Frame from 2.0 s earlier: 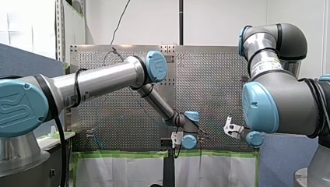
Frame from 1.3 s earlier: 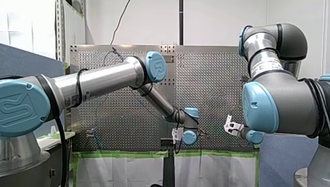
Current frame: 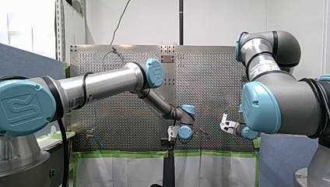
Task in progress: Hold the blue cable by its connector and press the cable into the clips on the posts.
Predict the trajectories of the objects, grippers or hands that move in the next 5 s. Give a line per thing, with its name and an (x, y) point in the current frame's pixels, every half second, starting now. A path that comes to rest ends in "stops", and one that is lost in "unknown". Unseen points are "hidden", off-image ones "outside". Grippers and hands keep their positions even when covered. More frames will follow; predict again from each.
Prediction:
robot's left gripper: (190, 131) (191, 129) (192, 129) (192, 133) (195, 137) (201, 133) (205, 133) stops

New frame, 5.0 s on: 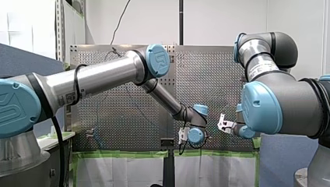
robot's left gripper: (204, 135) (204, 135) (202, 136) (201, 129) (196, 134) (197, 134) (199, 126) (194, 127) (193, 137) (195, 132) (195, 125)
robot's right gripper: (225, 126) (225, 126) (229, 132) (229, 139) (231, 138) (231, 138) (230, 138) stops

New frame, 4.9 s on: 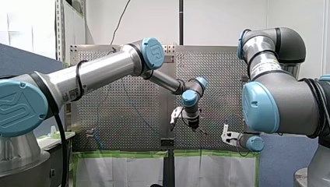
robot's left gripper: (195, 126) (193, 125) (190, 130) (188, 132) (193, 128) (189, 133) (188, 142) (190, 142) (188, 145) (184, 154) (185, 153)

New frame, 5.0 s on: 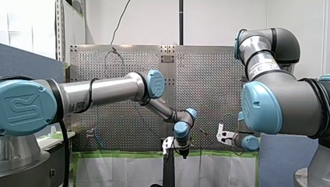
robot's left gripper: (185, 153) (187, 152) (185, 152) (188, 142) (197, 133) (201, 130) (203, 133) (201, 133) (198, 131) (194, 131) (195, 134)
robot's right gripper: (223, 137) (223, 137) (224, 137) (227, 136) (231, 134) (234, 133) (234, 132) stops

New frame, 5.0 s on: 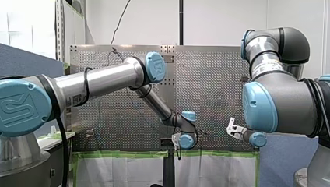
robot's left gripper: (195, 134) (196, 135) (192, 134) (188, 134) (188, 133) (189, 135) (190, 135) (189, 134) (189, 133) (193, 135) (194, 139)
robot's right gripper: (235, 130) (237, 129) (238, 127) (238, 123) (239, 125) stops

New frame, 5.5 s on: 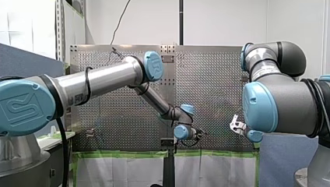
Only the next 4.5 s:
robot's left gripper: (200, 135) (201, 139) (209, 134) (209, 135) (209, 135) (206, 136) (201, 139) (199, 138) (200, 133) (202, 133)

